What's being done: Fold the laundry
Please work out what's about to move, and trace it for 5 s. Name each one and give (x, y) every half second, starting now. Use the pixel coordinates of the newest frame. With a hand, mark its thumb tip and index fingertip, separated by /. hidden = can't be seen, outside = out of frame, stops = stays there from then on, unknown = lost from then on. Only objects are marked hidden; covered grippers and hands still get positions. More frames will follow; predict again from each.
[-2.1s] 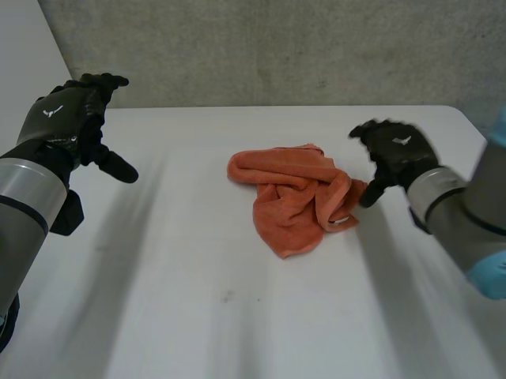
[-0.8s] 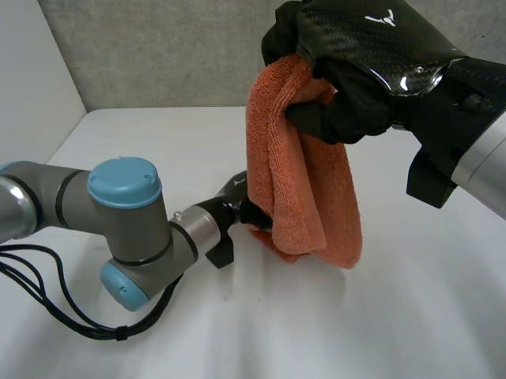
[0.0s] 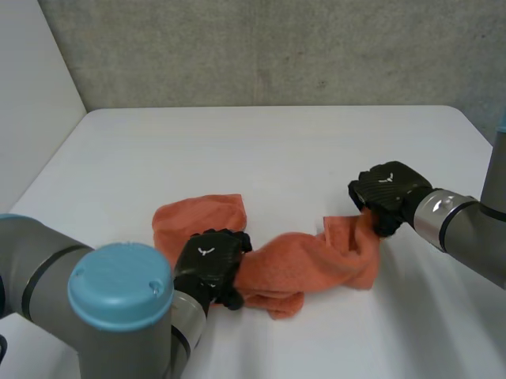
orange towel: (265, 253) (269, 257) (269, 257) (249, 241) (234, 231) (239, 249) (240, 224) (249, 103) (259, 138) (253, 219) (246, 223)
left robot hand: (237, 305)/(247, 253) (179, 230)/(198, 157) (205, 296)/(238, 255) (189, 280)/(208, 243) (171, 266)/(180, 225) (146, 262)/(164, 188) (130, 227)/(161, 182) (103, 59)/(111, 28) (98, 162)/(105, 141) (115, 270)/(131, 229) (98, 273)/(125, 218)
right robot hand: (379, 231)/(360, 208) (369, 209)/(341, 153) (338, 274)/(313, 234) (340, 257)/(321, 224) (346, 245)/(329, 218) (361, 254)/(344, 227) (368, 223)/(354, 196) (402, 45)/(394, 17) (402, 159)/(387, 141) (362, 265)/(345, 236) (364, 267)/(346, 236)

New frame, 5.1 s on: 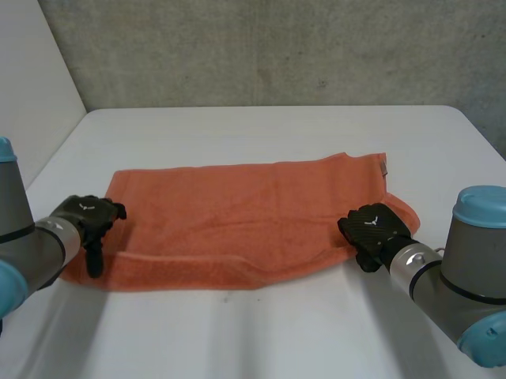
orange towel: (245, 223) (246, 222) (247, 220) (248, 221) (257, 218) (265, 216) (269, 214) (267, 215) (267, 215) (270, 217) (276, 222)
left robot hand: (95, 274)/(124, 216) (87, 274)/(104, 239) (76, 257)/(90, 224) (77, 260)/(92, 228) (88, 239)/(100, 208) (99, 217)/(108, 189) (112, 201)/(119, 158) (115, 206)/(122, 135) (114, 219)/(116, 140) (116, 226)/(114, 147) (117, 229)/(116, 149)
right robot hand: (364, 267)/(346, 236) (376, 251)/(356, 218) (406, 210)/(380, 173) (404, 231)/(373, 205) (414, 215)/(387, 189) (423, 200)/(401, 173) (426, 191)/(406, 153) (436, 213)/(420, 162) (443, 239)/(429, 196) (395, 249)/(374, 210) (317, 256)/(284, 211)

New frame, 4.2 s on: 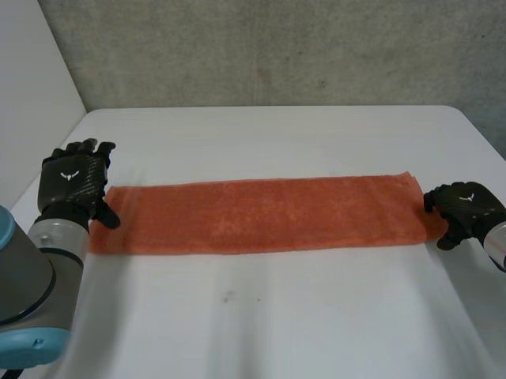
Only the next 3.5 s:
orange towel: (267, 215) (273, 219) (278, 223) (282, 227) (282, 227) (283, 224) (249, 229) (249, 229)
left robot hand: (115, 225)/(113, 145) (117, 227)/(115, 148) (118, 230)/(117, 150) (128, 227)/(130, 147) (219, 220)/(236, 147) (195, 256)/(213, 185) (152, 215)/(147, 133) (223, 265)/(232, 196)
right robot hand: (442, 246)/(429, 210) (364, 252)/(338, 211) (286, 259)/(248, 211) (244, 238)/(203, 177) (368, 261)/(350, 215) (375, 216)/(354, 181) (228, 271)/(183, 212) (280, 242)/(263, 182)

